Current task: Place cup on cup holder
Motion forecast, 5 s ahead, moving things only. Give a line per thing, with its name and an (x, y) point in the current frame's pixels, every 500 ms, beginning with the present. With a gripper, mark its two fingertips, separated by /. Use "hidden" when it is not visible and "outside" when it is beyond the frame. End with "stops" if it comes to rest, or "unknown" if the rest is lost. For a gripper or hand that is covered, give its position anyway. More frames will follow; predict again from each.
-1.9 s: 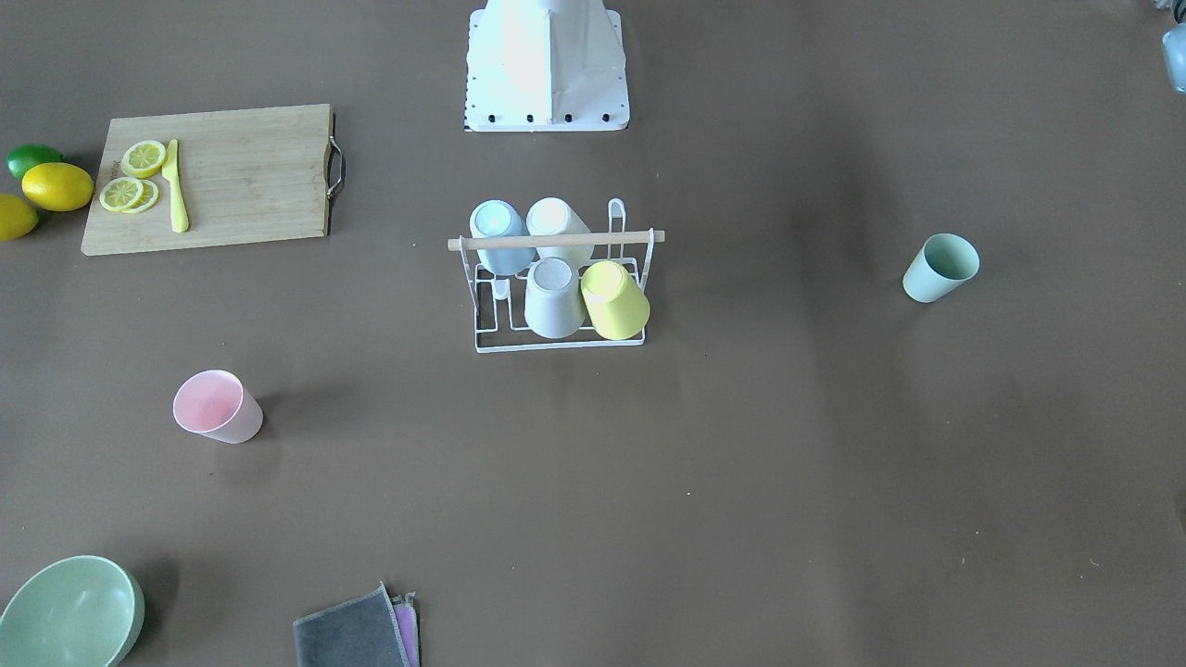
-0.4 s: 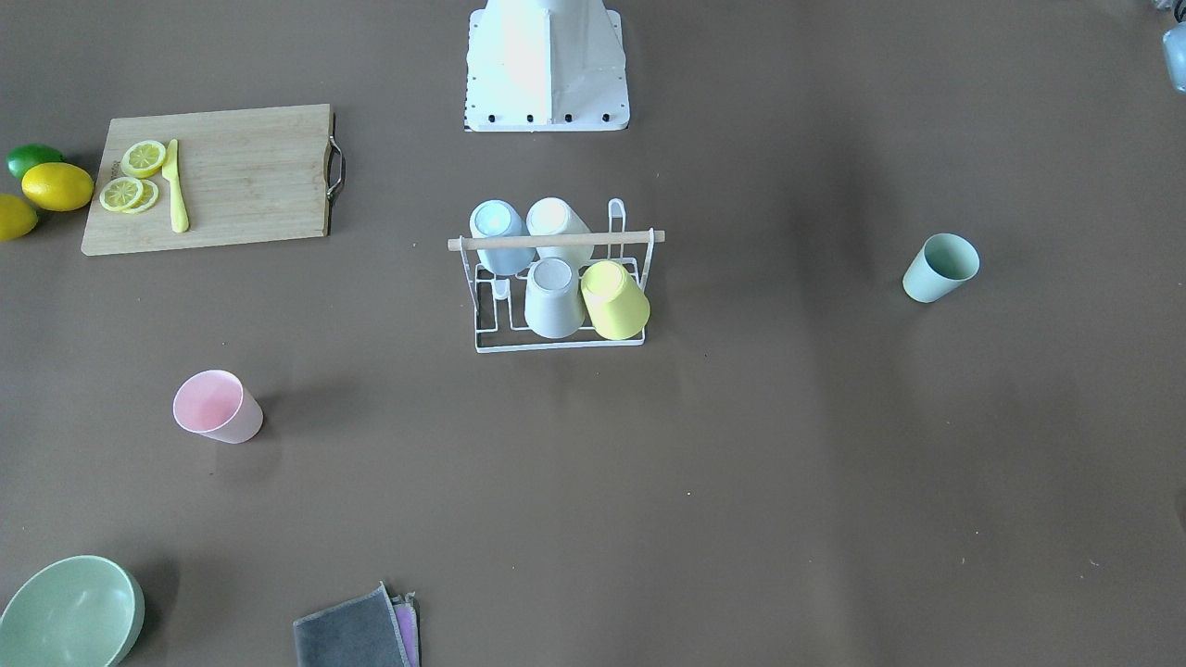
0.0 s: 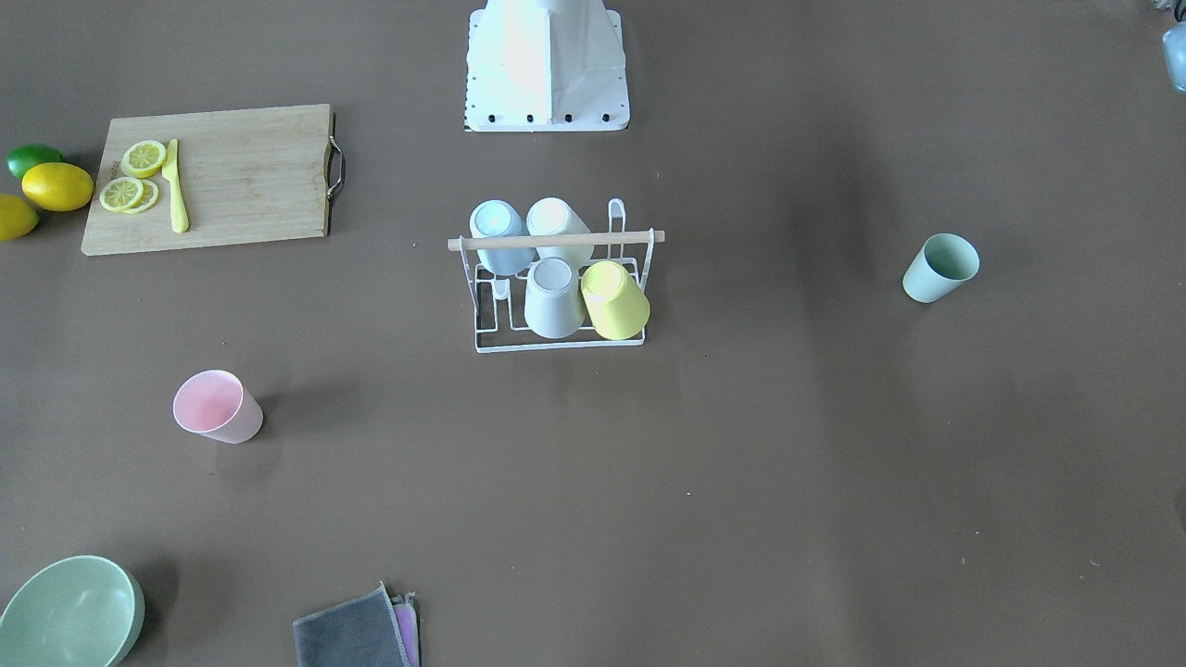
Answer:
robot's left gripper: outside outside outside outside outside/(1178, 243) outside/(1175, 263) outside/(1144, 311) (1168, 346)/(1090, 342) (1081, 354)/(1011, 349) (1070, 349)/(1001, 344) (1054, 347)/(989, 343)
robot's right gripper: outside outside outside outside (68, 288)/outside (136, 306)/(52, 351) (204, 335)/(130, 383) (247, 374)/(182, 430) (270, 379)/(215, 437) (276, 377)/(228, 436) (277, 377)/(235, 435)

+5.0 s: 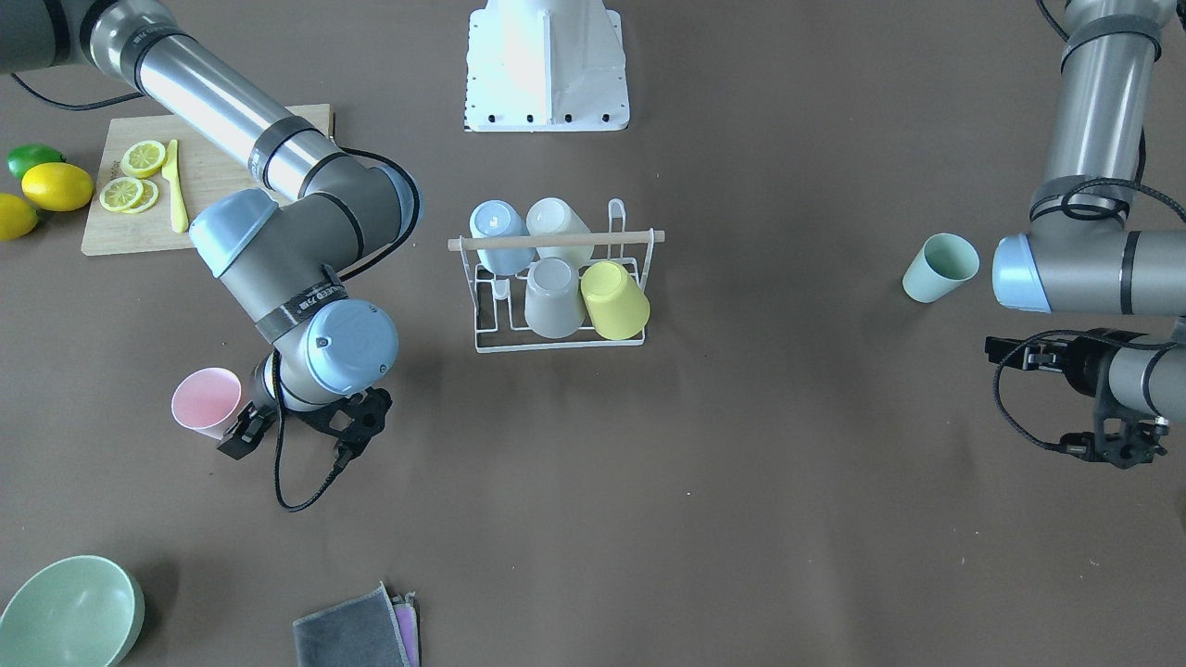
pink cup: (219, 406) (219, 406) (219, 406) (219, 406) (215, 405) (210, 404) (205, 402) (200, 401) (195, 401) (190, 400) (179, 402)
robot's left gripper: (1054, 347)/(988, 343) (1012, 341)/(951, 340) (967, 321)/(908, 318) (952, 296)/(895, 288) (957, 284)/(900, 272) (953, 281)/(895, 269) (947, 280)/(890, 266) stops
robot's right gripper: (277, 377)/(235, 435) (274, 385)/(235, 443) (261, 390)/(228, 451) (252, 392)/(222, 455) (246, 391)/(217, 453) (242, 390)/(213, 452) (238, 389)/(210, 451) (234, 388)/(205, 451) (231, 387)/(201, 449) (221, 394)/(199, 439) (212, 396)/(191, 441)

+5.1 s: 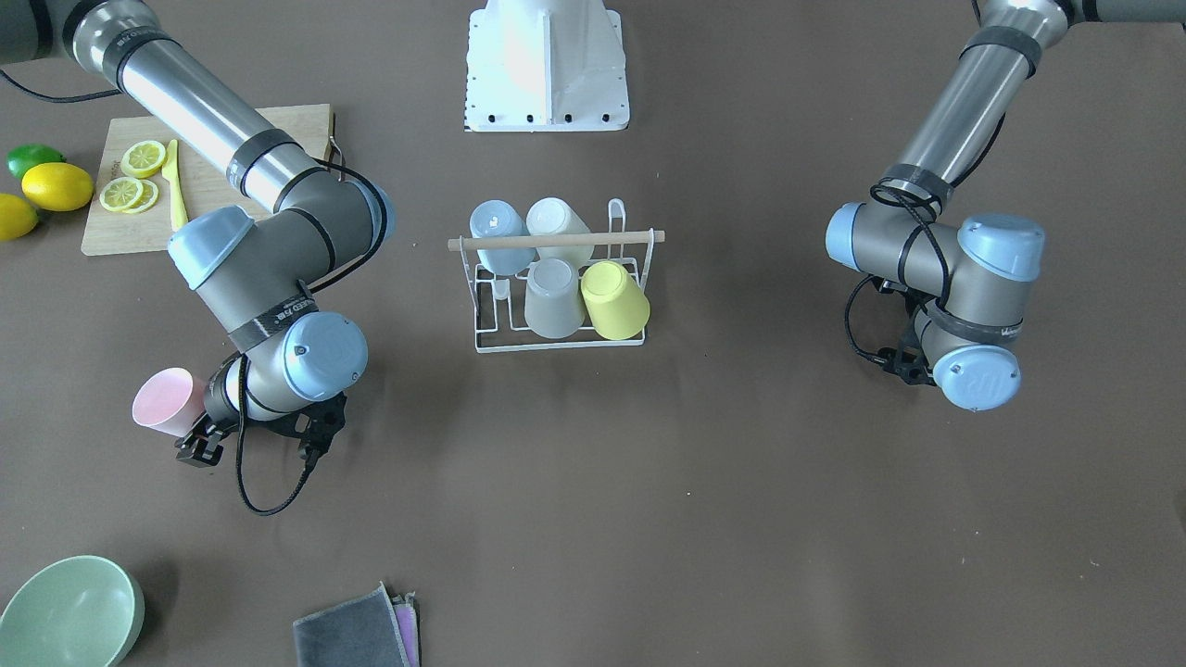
pink cup: (176, 402) (148, 394) (130, 389) hidden hidden hidden (199, 402) (207, 379) (214, 355) (249, 323) (328, 276)
mint green cup: hidden hidden hidden hidden hidden hidden (1001, 296) (976, 319) (951, 342) (911, 331) (845, 263)
robot's left gripper: (945, 276)/(888, 259) (948, 276)/(892, 258) (952, 276)/(895, 258) (951, 275)/(897, 258) (949, 272)/(909, 259) (970, 271)/(929, 254) (1032, 288)/(986, 270) (1065, 333)/(1015, 307) (985, 377)/(932, 349) (900, 380)/(847, 345) (862, 309)/(817, 262)
robot's right gripper: (208, 398)/(186, 443) (196, 396)/(170, 442) (175, 383)/(138, 429) (198, 376)/(158, 424) (229, 373)/(194, 422) (238, 385)/(208, 437) (238, 384)/(215, 442) (254, 365)/(227, 425) (246, 346)/(207, 407) (311, 308)/(276, 369) (416, 242)/(390, 304)

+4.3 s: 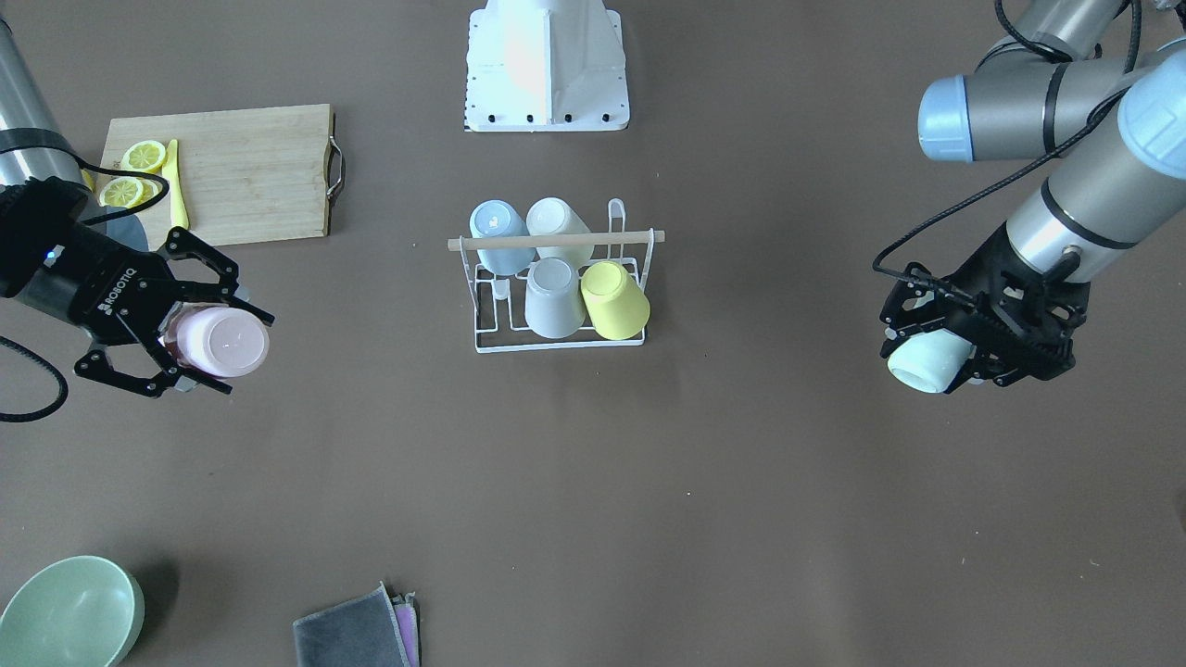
pink cup: (219, 341) (299, 294) (378, 246) (435, 231) (467, 253) (481, 255) (491, 251) (499, 255) stops
mint green cup: (936, 356) (870, 288) (804, 221) (725, 176) (658, 161) (639, 163) (621, 164) (614, 171) (616, 177) stops
robot's left gripper: (940, 386)/(886, 355) (866, 339)/(820, 296) (831, 267)/(781, 217) (708, 214)/(661, 168) (667, 194)/(620, 158) (626, 201)/(581, 166) (617, 194)/(573, 162) (622, 202)/(578, 172) (624, 211)/(581, 182) stops
robot's right gripper: (273, 329)/(235, 390) (378, 268)/(349, 329) (448, 206)/(428, 268) (479, 185)/(467, 247) (509, 228)/(501, 287) (516, 229)/(513, 287) (526, 223)/(525, 280) (539, 230)/(539, 284) stops

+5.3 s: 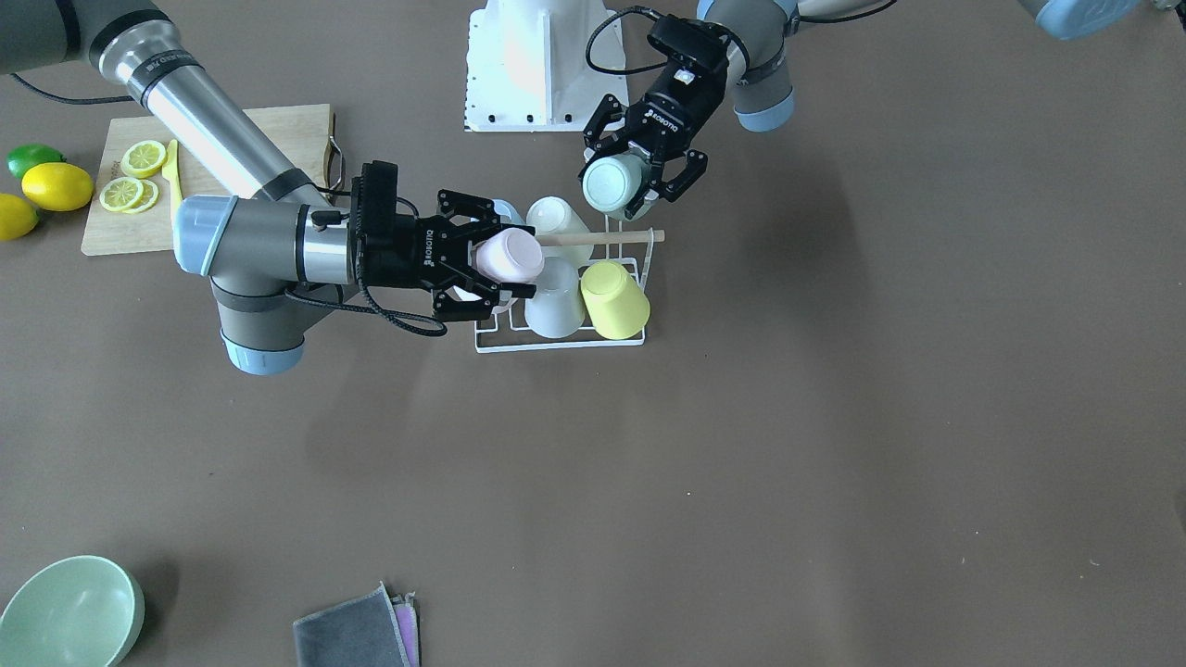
pink cup: (502, 265) (498, 281) (495, 296) stops
mint green cup: (617, 185) (617, 185) (617, 186) (616, 192) (616, 197) (617, 200) (617, 209) (617, 226) stops
robot's left gripper: (624, 216)/(581, 187) (625, 217)/(581, 187) (625, 217)/(581, 188) (620, 222)/(576, 193) (625, 231)/(580, 202) (624, 234)/(580, 206) (623, 233)/(580, 205) (635, 233)/(580, 196) (647, 235)/(586, 194) (689, 243)/(620, 199) (815, 336)/(732, 303)
robot's right gripper: (537, 239)/(538, 290) (530, 237)/(530, 297) (523, 234)/(522, 306) (515, 242)/(512, 316) (489, 292)/(477, 372) (458, 376)/(426, 456) (398, 435)/(345, 500) (329, 494)/(256, 538) (250, 493)/(168, 526) (105, 428)/(16, 441) outside

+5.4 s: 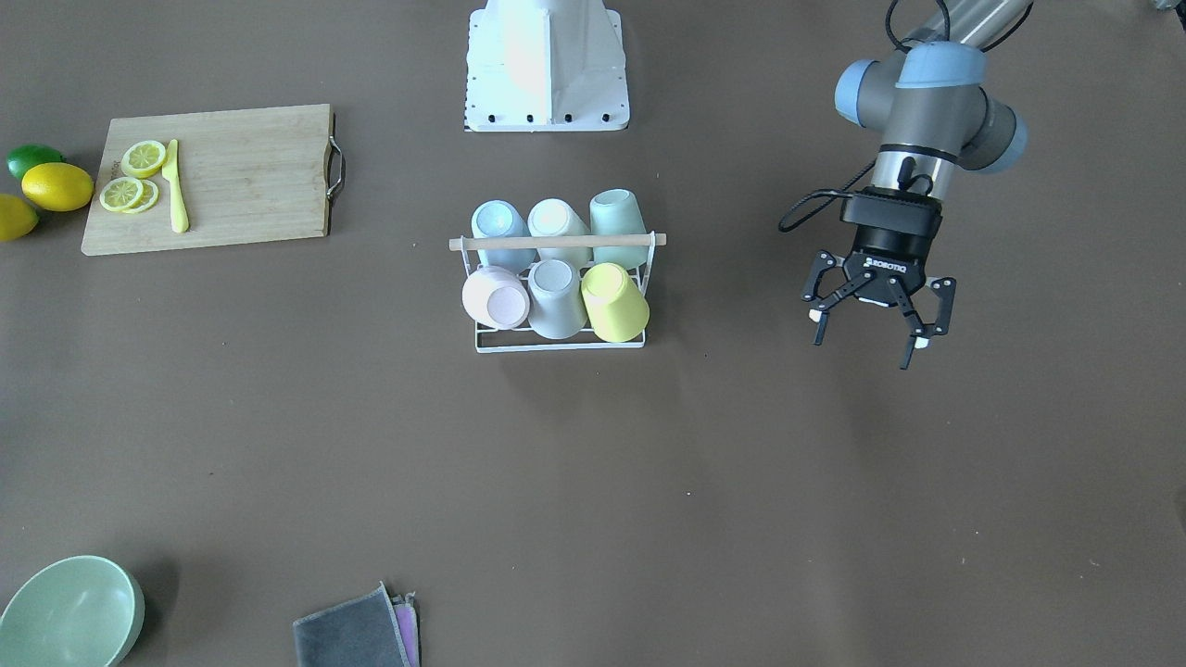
robot's left gripper: (897, 371)/(818, 348) (1062, 355)/(983, 336) (1166, 287)/(1096, 288) outside/(1159, 245) outside outside outside stops

